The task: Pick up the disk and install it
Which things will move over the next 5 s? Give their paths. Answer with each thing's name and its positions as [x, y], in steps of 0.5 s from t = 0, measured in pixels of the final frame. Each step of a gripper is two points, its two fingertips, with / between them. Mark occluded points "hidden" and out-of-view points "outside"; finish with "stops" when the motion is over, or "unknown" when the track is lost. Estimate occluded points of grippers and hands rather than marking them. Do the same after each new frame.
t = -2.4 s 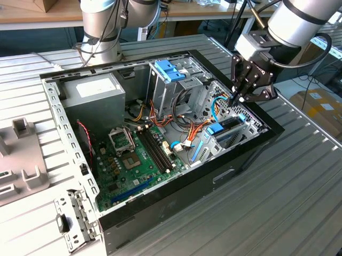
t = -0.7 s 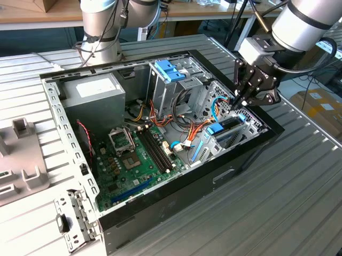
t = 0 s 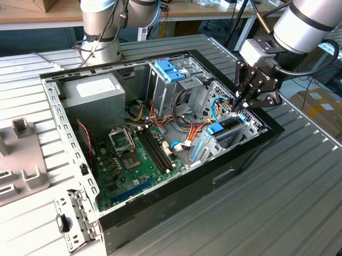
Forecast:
black power connector with colored wires: [232, 108] [232, 108] [232, 108] [232, 109] [232, 111] [232, 112] [232, 113] stops
gripper: [238, 105]/[239, 107] [237, 105]/[239, 107] [237, 105]/[239, 107] [237, 106]/[239, 108] [237, 107]/[239, 109] [237, 109]/[239, 111] [237, 110]/[239, 112] stops

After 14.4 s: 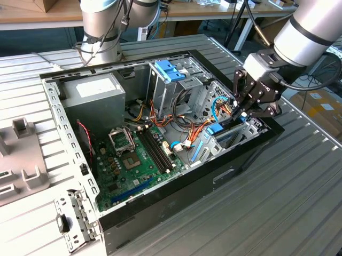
gripper: [236, 115]/[238, 118] [235, 116]/[237, 118] [234, 115]/[236, 118] [234, 115]/[236, 117] [234, 115]/[236, 117] [233, 114]/[237, 119] [235, 110]/[239, 115] [235, 110]/[239, 115] [238, 111]/[238, 112] [241, 110]/[241, 110] [243, 108]/[243, 108]

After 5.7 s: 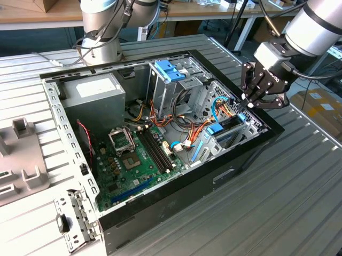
gripper: [244, 107]/[244, 107] [244, 107]/[244, 107] [243, 107]/[244, 107] [241, 103]/[246, 111] [237, 99]/[243, 108] [236, 94]/[242, 103] [236, 92]/[242, 100] [233, 93]/[239, 102] [231, 95]/[237, 103] stops

